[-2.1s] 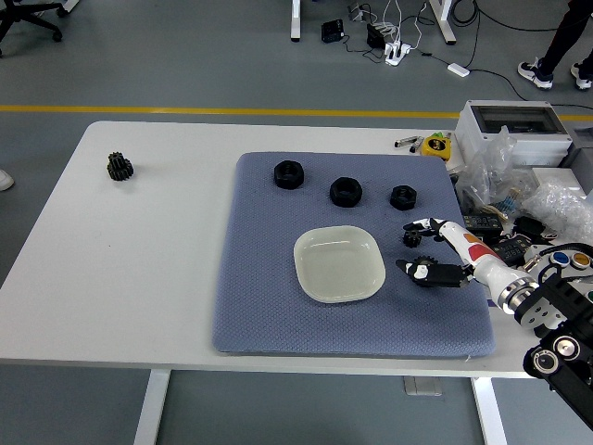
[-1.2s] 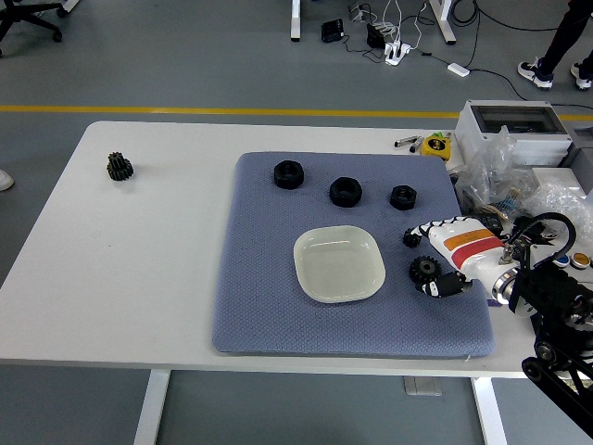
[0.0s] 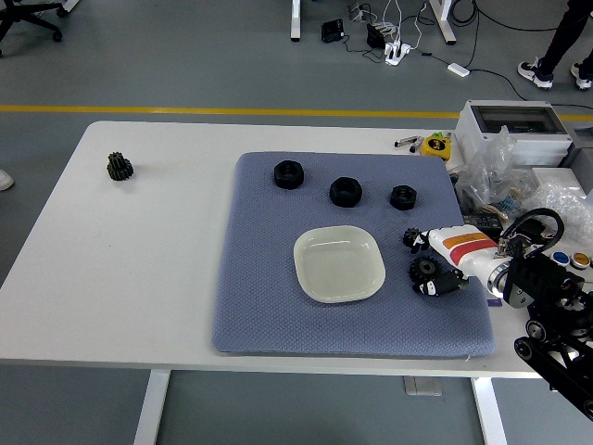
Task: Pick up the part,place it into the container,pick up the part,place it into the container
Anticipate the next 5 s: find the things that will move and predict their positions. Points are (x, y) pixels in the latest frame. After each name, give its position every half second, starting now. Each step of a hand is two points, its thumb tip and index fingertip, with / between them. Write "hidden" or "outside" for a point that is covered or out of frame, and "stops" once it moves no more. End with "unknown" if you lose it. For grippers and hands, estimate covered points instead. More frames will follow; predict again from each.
large black gear: (425, 271) (426, 273) (422, 272) (412, 260) (374, 252) (320, 268) (324, 263) (336, 269) stops
white and black robot hand: (413, 287)/(412, 250) (416, 290)/(417, 260) (413, 290)/(412, 259) (403, 278)/(403, 247) (366, 271)/(363, 238) (314, 289)/(309, 254) (320, 282)/(314, 250) (331, 285)/(319, 241) (344, 267)/(329, 208) (375, 233)/(374, 185) (397, 245)/(405, 217)

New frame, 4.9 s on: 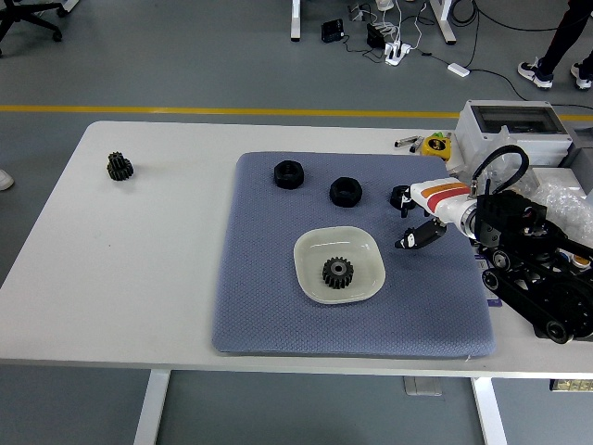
small black gear: (412, 238) (412, 238) (412, 238) (412, 238) (413, 237) (411, 240) (394, 235) (360, 239) (339, 259) (335, 263) (340, 264)
white and black robot hand: (396, 245)/(404, 216) (401, 244)/(411, 219) (400, 250)/(411, 229) (404, 249)/(415, 230) (406, 247)/(416, 229) (406, 251)/(415, 231) (388, 245)/(397, 226) (355, 251)/(363, 231) (336, 272)/(342, 250) (331, 278)/(336, 254) (335, 277)/(340, 254)

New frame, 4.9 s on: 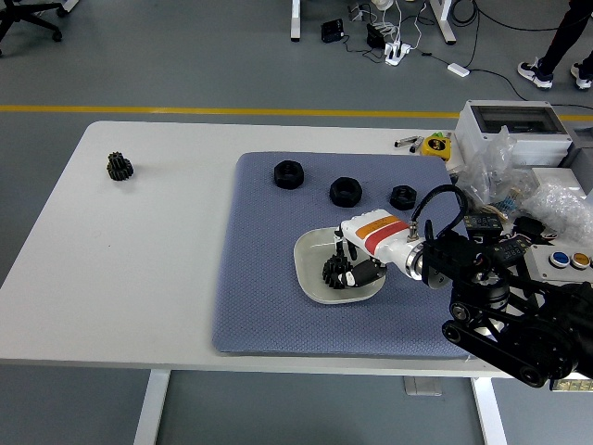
white and black robot hand: (335, 277)/(340, 255) (335, 275)/(340, 252) (335, 278)/(340, 255) (335, 276)/(339, 253) (340, 273)/(342, 251) (342, 273)/(338, 245) (336, 271)/(328, 238) (315, 210)/(322, 172) (364, 156)/(369, 118) (454, 194)/(447, 158) (492, 207)/(479, 182)

